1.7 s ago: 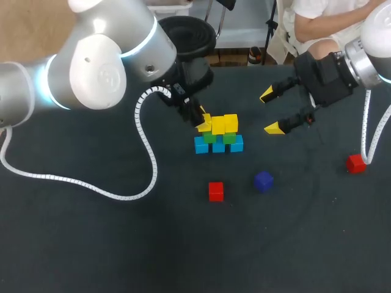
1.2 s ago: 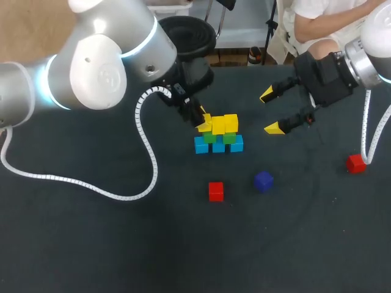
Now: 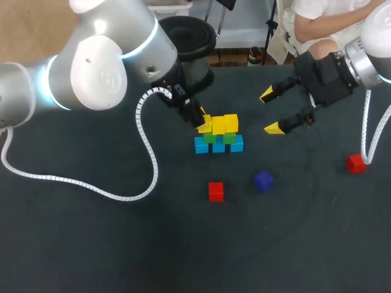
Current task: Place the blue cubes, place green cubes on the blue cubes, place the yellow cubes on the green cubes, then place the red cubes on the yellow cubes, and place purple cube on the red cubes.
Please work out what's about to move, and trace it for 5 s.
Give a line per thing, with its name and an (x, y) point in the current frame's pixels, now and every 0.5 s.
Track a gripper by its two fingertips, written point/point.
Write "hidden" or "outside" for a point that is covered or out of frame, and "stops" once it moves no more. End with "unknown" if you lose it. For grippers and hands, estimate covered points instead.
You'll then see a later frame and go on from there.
robot's left gripper: (203, 118)/(205, 126) (204, 118)/(206, 127) (204, 117)/(206, 127) (203, 105)/(210, 128) (185, 97)/(193, 119) (188, 113)/(189, 117) (190, 118)/(190, 118) (196, 120)/(196, 120) (192, 114)/(192, 114) (192, 97)/(196, 116) (182, 95)/(189, 124)

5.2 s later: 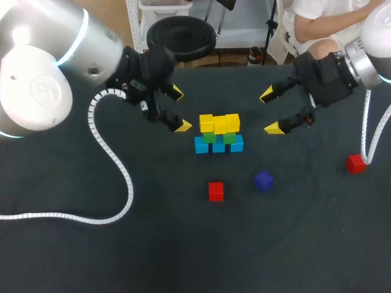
robot's left gripper: (180, 97)/(187, 126) (171, 99)/(173, 128) (168, 96)/(169, 124) stops
robot's right gripper: (267, 130)/(263, 101) (267, 130)/(263, 101) (267, 130)/(263, 101) (272, 130)/(269, 102) (312, 149)/(308, 118) (354, 155)/(348, 122) (355, 158)/(349, 124) outside/(375, 139) (380, 188)/(363, 156) (377, 183)/(361, 153) (366, 173)/(357, 156)

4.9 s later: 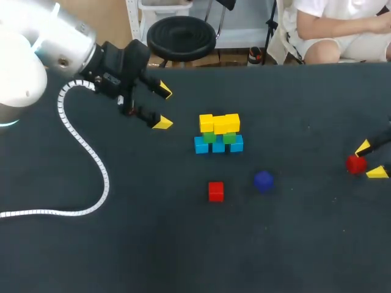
red cube: (356, 164) (356, 164) (356, 164) (355, 161) (355, 157) (339, 137) (325, 124) (313, 113) (303, 106) (266, 99) (250, 102)
robot's right gripper: (368, 175)/(357, 155) (371, 175)/(356, 146) (367, 174)/(352, 147) (363, 173)/(350, 151) (357, 160)/(352, 151) (342, 141)/(338, 132) (317, 122)/(314, 111) (312, 115)/(309, 104) (309, 113)/(306, 102) (265, 97)/(262, 87) (250, 105)/(246, 96)

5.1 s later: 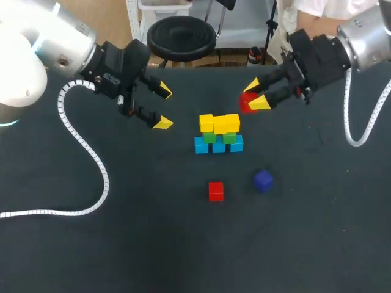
red cube: (249, 103) (245, 107) (241, 120) (239, 125) (237, 123) (234, 120) (232, 120) (231, 118) (230, 116) stops
robot's right gripper: (250, 105)/(246, 95) (247, 108)/(243, 99) (240, 118)/(237, 110) (240, 128)/(237, 120) (237, 125)/(234, 117) (235, 123)/(233, 115) (232, 122)/(229, 113) (232, 122)/(229, 114) (230, 119)/(227, 112) stops

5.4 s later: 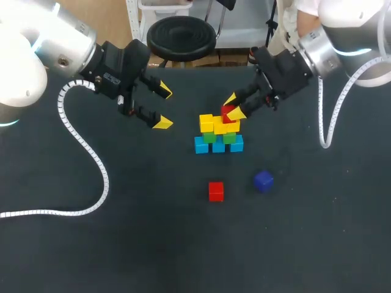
robot's right gripper: (229, 116)/(227, 109) (229, 118)/(227, 110) (229, 117)/(227, 109) (228, 116)/(226, 108) (228, 118)/(225, 107) (233, 118)/(227, 95) (239, 113)/(237, 106) (241, 114)/(241, 114) stops

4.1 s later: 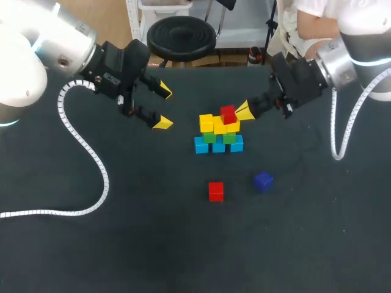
robot's left gripper: (169, 96)/(169, 124) (169, 96)/(169, 124) (169, 96)/(169, 124) (169, 96)/(169, 124) (169, 96)/(169, 124) (169, 96)/(169, 124) (169, 96)/(169, 124) (166, 96)/(166, 125) (163, 137)/(160, 171) (176, 151)/(170, 183) (200, 171)/(197, 204)
robot's right gripper: (238, 116)/(238, 116) (242, 114)/(242, 114) (239, 115)/(239, 115) (239, 114)/(239, 114) (252, 116)/(250, 108) (270, 121)/(259, 97) (277, 116)/(264, 94) (280, 115)/(267, 94) stops

